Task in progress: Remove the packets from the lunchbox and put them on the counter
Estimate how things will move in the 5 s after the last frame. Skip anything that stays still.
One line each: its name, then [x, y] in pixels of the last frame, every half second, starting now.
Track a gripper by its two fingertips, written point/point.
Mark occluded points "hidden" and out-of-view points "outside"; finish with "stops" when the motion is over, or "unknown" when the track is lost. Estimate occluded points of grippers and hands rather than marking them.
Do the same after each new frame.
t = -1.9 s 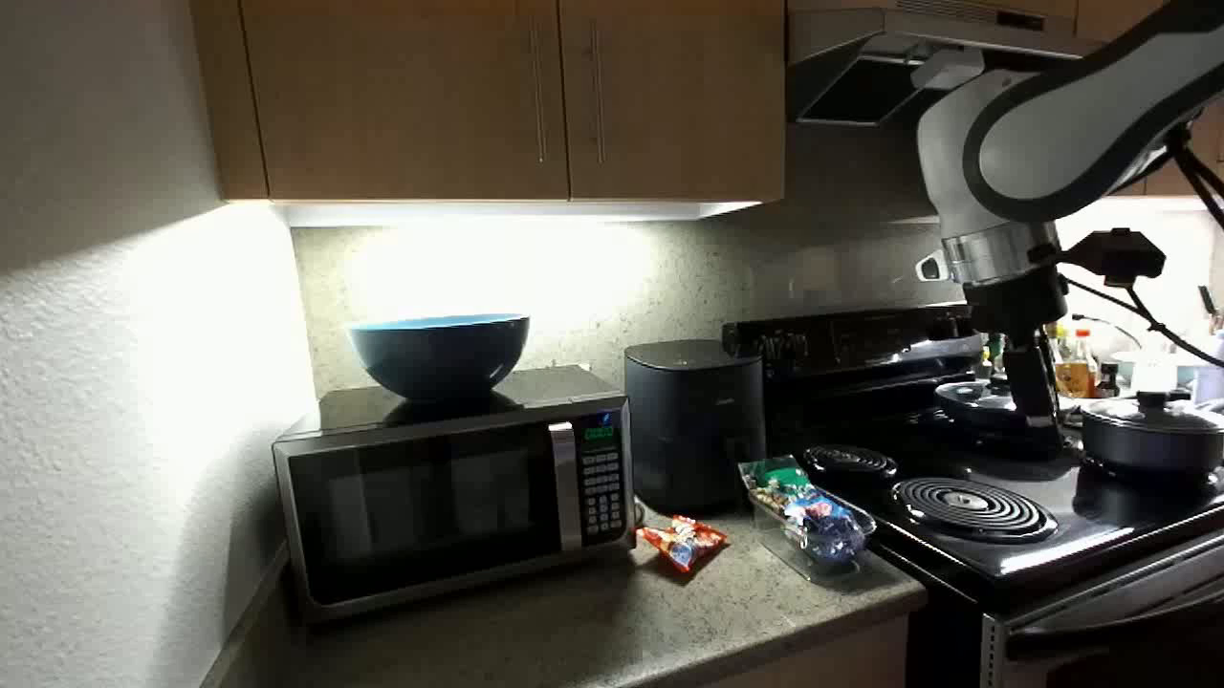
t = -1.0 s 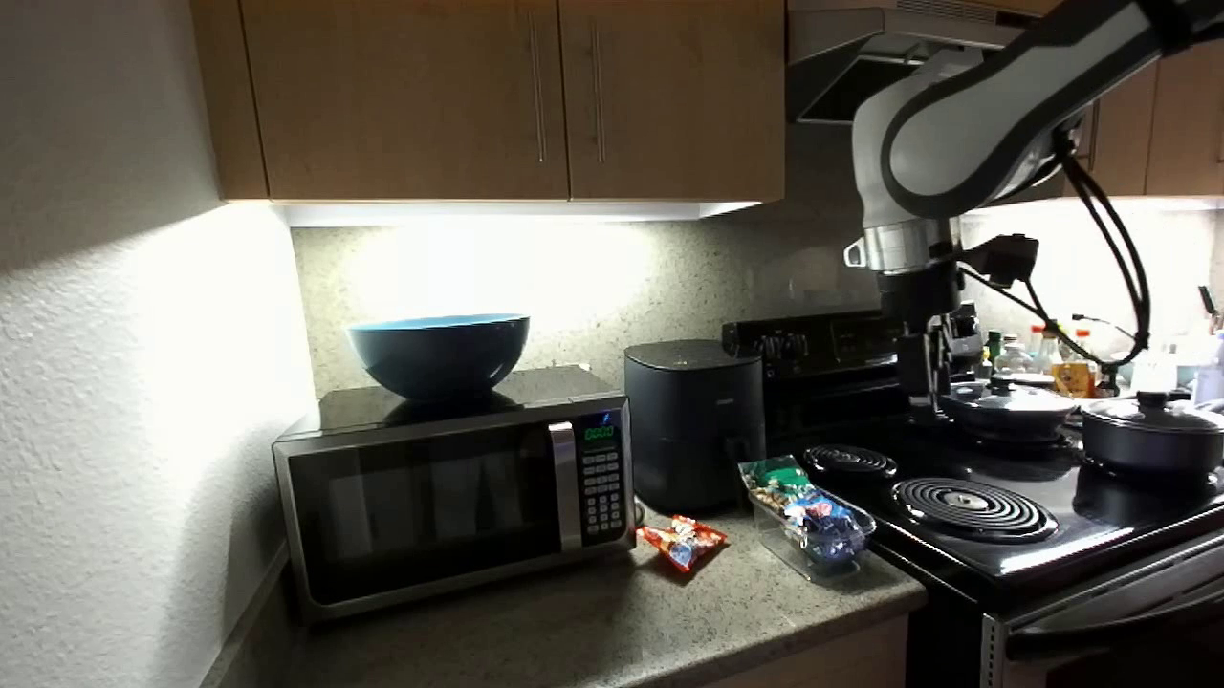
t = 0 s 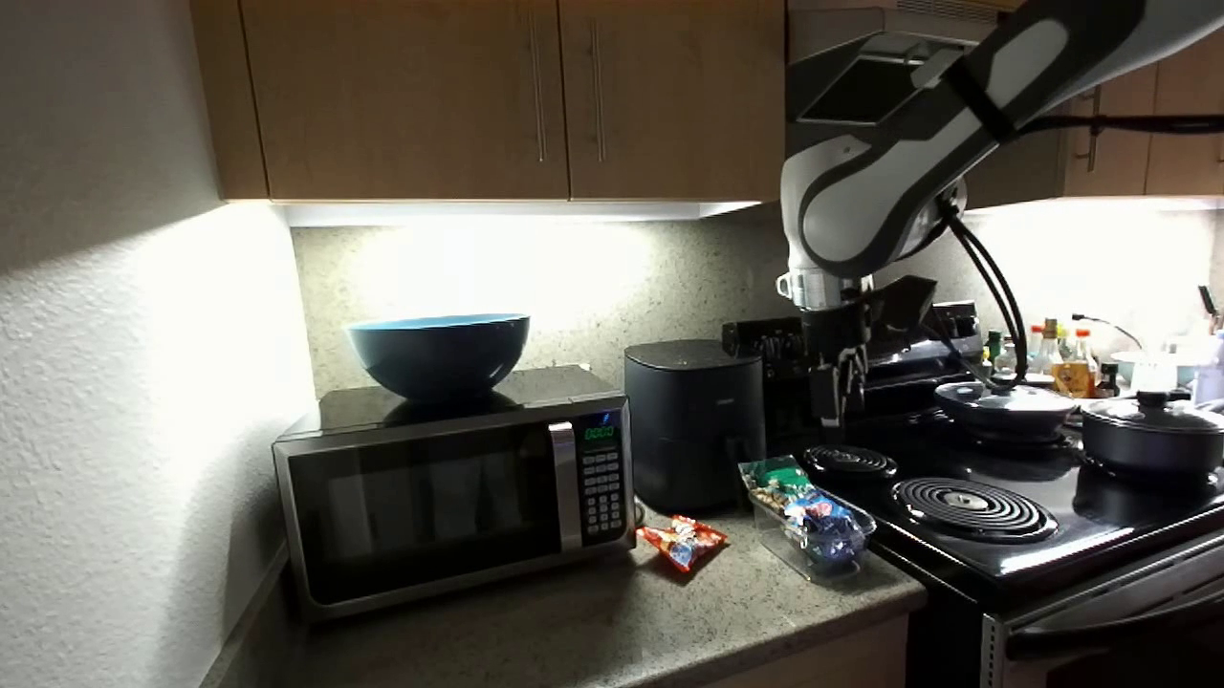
blue snack packet: [824, 527] [824, 527] [824, 527] [824, 527] [821, 517] [814, 497] [808, 477] [766, 465] [726, 497] [709, 528] [704, 542]
gripper: [857, 410]/[838, 439] [835, 428]/[816, 458] [831, 437]/[812, 467] [827, 473]/[808, 504] [825, 502]/[811, 524] [821, 509]/[816, 516] [803, 473]/[801, 475] [759, 456]/[758, 457] [721, 491]/[721, 492] [705, 517]/[704, 522] [725, 490]/[719, 510]

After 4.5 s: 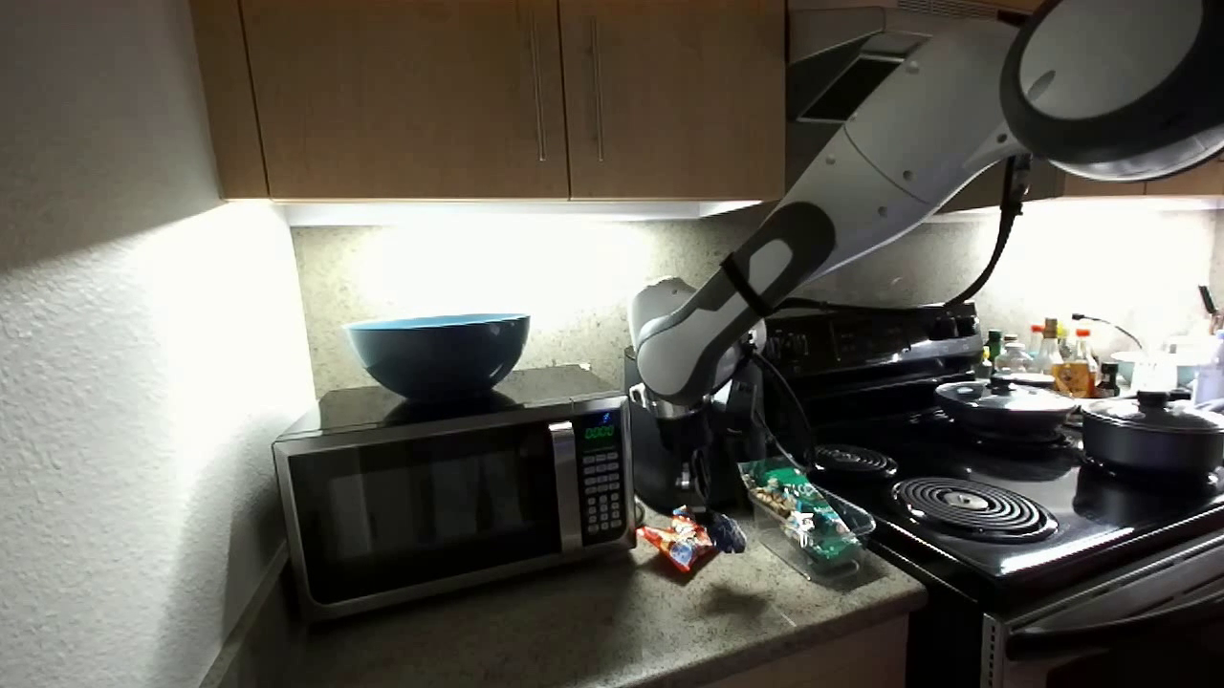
blue snack packet: [710, 527] [704, 541] [698, 555] stops
gripper: [706, 517]/[705, 521] [721, 493]/[715, 513] [786, 444]/[770, 473] [800, 450]/[777, 481] [808, 481]/[785, 514] [802, 492]/[787, 514] [794, 475]/[774, 503] [808, 457]/[784, 485] [827, 467]/[802, 493] [820, 489]/[804, 506] [811, 498]/[807, 501]

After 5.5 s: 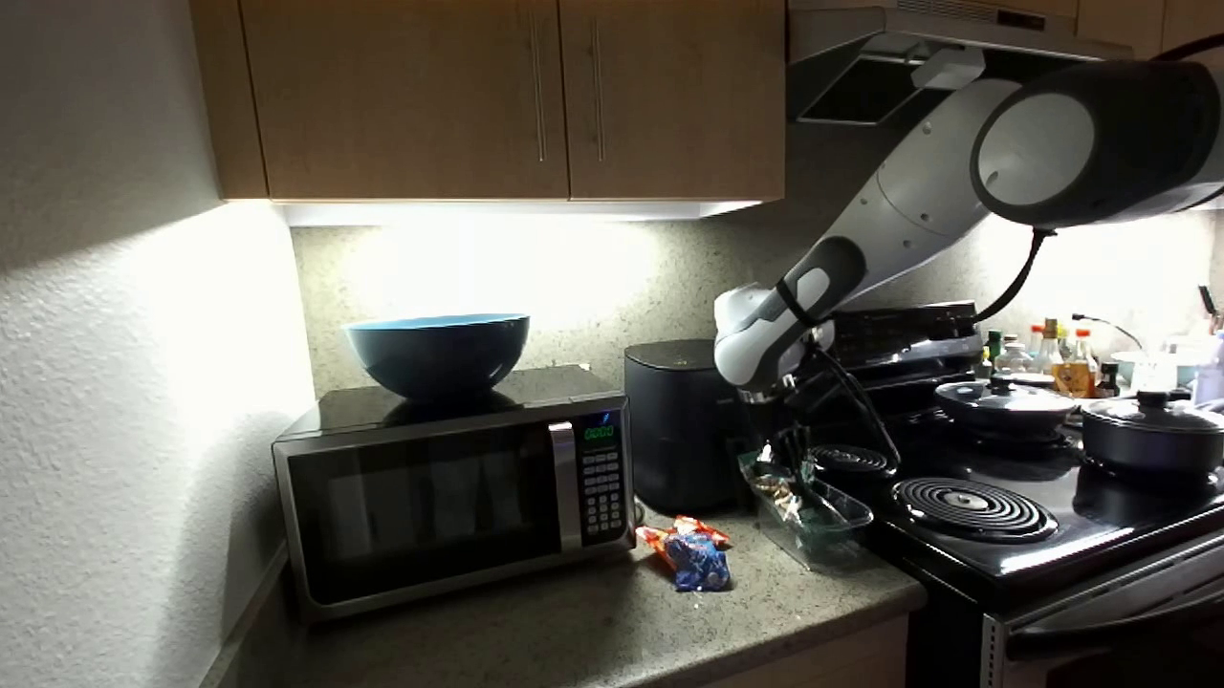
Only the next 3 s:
green snack packet: [794, 501] [785, 447] [742, 434] [707, 481] [732, 535] stops
gripper: [800, 491]/[800, 491] [795, 439]/[795, 439] [750, 423]/[750, 424] [716, 475]/[716, 475] [739, 523]/[738, 523] [733, 499]/[729, 514] [739, 445]/[731, 471]

